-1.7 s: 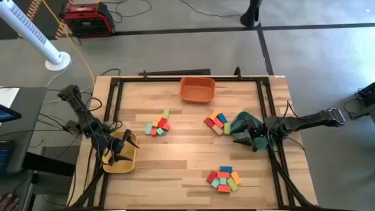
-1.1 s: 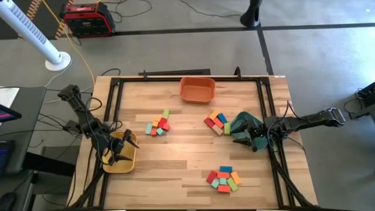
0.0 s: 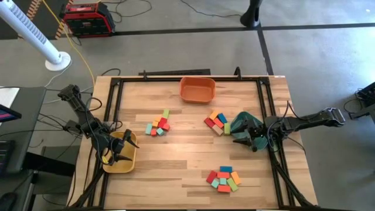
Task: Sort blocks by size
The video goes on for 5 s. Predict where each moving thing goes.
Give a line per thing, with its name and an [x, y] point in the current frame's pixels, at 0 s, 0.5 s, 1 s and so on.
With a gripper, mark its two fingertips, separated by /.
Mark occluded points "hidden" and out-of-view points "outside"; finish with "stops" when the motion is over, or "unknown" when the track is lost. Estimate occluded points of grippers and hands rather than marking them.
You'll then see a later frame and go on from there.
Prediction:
robot's right gripper: [233, 141]/[231, 132] [233, 141]/[231, 132] [233, 141]/[231, 132] [233, 141]/[231, 132] [233, 141]/[231, 132] [233, 141]/[231, 132] [232, 140]/[231, 131] [232, 139]/[230, 130] [238, 128]/[234, 119] [227, 128]/[225, 115] [207, 139]/[205, 128]

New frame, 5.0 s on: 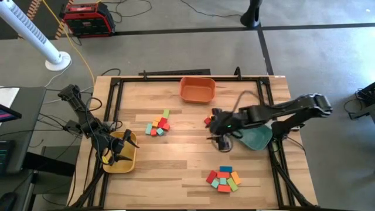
robot's right gripper: [207, 139]/[205, 128] [209, 138]/[208, 128] [208, 133]/[209, 123] [200, 142]/[200, 132] [206, 137]/[203, 127] [205, 133]/[197, 127] [207, 132]/[198, 128] [205, 133]/[197, 130] [205, 134]/[198, 131] [204, 135]/[199, 132] [224, 131]/[222, 125]

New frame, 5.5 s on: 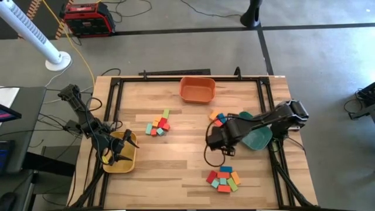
teal bin: [251, 131] [251, 131] [251, 131] [251, 131] [251, 131] [251, 131] [250, 134] [250, 139] [250, 142] stops
robot's right gripper: [230, 137]/[231, 131] [240, 137]/[243, 131] [245, 130]/[250, 126] [243, 131]/[250, 125] [239, 141]/[245, 136] [242, 144]/[248, 139] [239, 143]/[242, 142] [235, 145]/[237, 145] [232, 145]/[234, 145] [232, 144]/[235, 145] [232, 140]/[240, 140]

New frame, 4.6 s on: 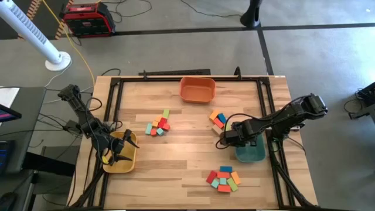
robot's right gripper: [231, 144]/[235, 145] [231, 139]/[239, 139] [209, 147]/[216, 143] [191, 182]/[193, 173] [203, 191]/[204, 181] [205, 194]/[205, 183] [211, 185]/[211, 176] [201, 170]/[202, 163] [203, 169]/[203, 160] [210, 165]/[207, 154] [207, 165]/[205, 157]

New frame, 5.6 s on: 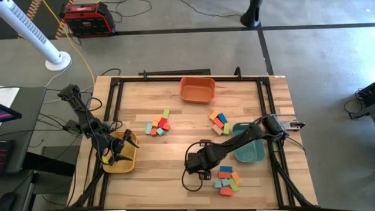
robot's left gripper: [139, 149]/[133, 160] [139, 149]/[133, 160] [139, 149]/[133, 160] [139, 149]/[133, 160] [139, 149]/[133, 160] [139, 149]/[133, 160] [139, 149]/[133, 160] [139, 149]/[133, 160] [139, 149]/[133, 160] [139, 147]/[134, 159] [142, 139]/[139, 151]
robot's right gripper: [203, 163]/[203, 157] [214, 153]/[216, 147] [221, 155]/[224, 150] [236, 143]/[240, 138] [242, 140]/[247, 136] [242, 141]/[249, 137] [236, 140]/[245, 135] [225, 147]/[232, 139] [220, 158]/[224, 149] [224, 176]/[228, 166] [228, 188]/[232, 176]

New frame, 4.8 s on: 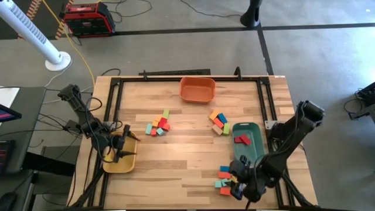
coral red block: [224, 175] [224, 175] [224, 175] [224, 175] [223, 175] [222, 176] [216, 177] stops
light teal cube: [218, 184] [218, 184] [218, 184] [218, 184] [215, 185] [214, 185] [210, 185] stops
light teal cube: [225, 182] [225, 182] [225, 182] [224, 182] [221, 183] [220, 184] [217, 185] stops
robot's left gripper: [141, 141]/[137, 153] [143, 139]/[140, 152] [139, 137]/[135, 151] [142, 152]/[136, 165] [154, 151]/[150, 164] [158, 146]/[155, 159] [158, 145]/[156, 158] [158, 144]/[156, 157] [159, 135]/[159, 146] [158, 135]/[157, 147] [153, 126]/[155, 137]
robot's right gripper: [225, 184]/[229, 173] [234, 188]/[240, 178] [236, 188]/[244, 180] [236, 181]/[245, 175] [229, 177]/[238, 171] [229, 178]/[233, 174] [228, 179]/[233, 175] [232, 166]/[238, 162] [237, 151]/[243, 148] [240, 143]/[246, 141] [241, 145]/[247, 143]

